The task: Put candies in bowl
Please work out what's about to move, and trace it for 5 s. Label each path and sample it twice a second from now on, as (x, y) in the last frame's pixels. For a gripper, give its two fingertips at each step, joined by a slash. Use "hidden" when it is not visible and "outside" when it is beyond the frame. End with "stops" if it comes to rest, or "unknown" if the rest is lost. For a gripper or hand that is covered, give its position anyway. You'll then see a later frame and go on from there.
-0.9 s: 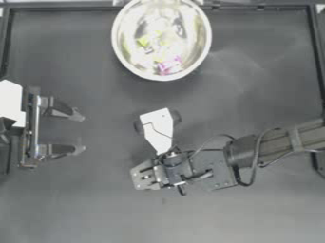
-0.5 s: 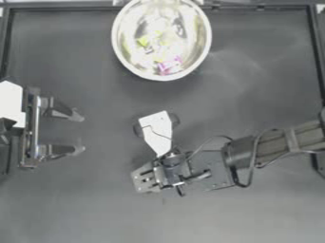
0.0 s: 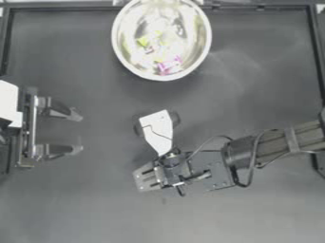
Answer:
left gripper: (82, 119)/(83, 148) (82, 119)/(83, 148) (82, 119)/(83, 148) (82, 120)/(83, 148) (83, 120)/(84, 148) (83, 121)/(85, 149) (85, 121)/(87, 148) (86, 122)/(89, 148) (87, 121)/(90, 147) (88, 119)/(91, 146) (91, 118)/(94, 145)
right gripper: (166, 166)/(171, 164) (166, 166)/(171, 165) (169, 155)/(174, 154) (172, 124)/(177, 122) (174, 82)/(179, 80) (175, 41)/(180, 38) (172, 35)/(183, 29) (168, 38)/(186, 28) (164, 40)/(186, 26) (163, 59)/(182, 40) (168, 91)/(184, 67)

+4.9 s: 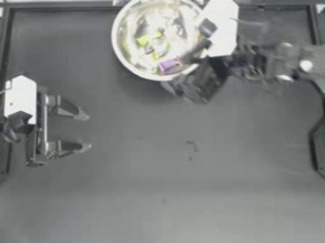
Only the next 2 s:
left gripper: (89, 118)/(91, 146) (100, 116)/(101, 145) (101, 119)/(102, 148) (97, 120)/(97, 150) (93, 120)/(94, 151)
right gripper: (162, 84)/(180, 60) (185, 113)/(197, 88) (201, 136)/(208, 107) (209, 143)/(213, 112) (215, 149)/(216, 116)

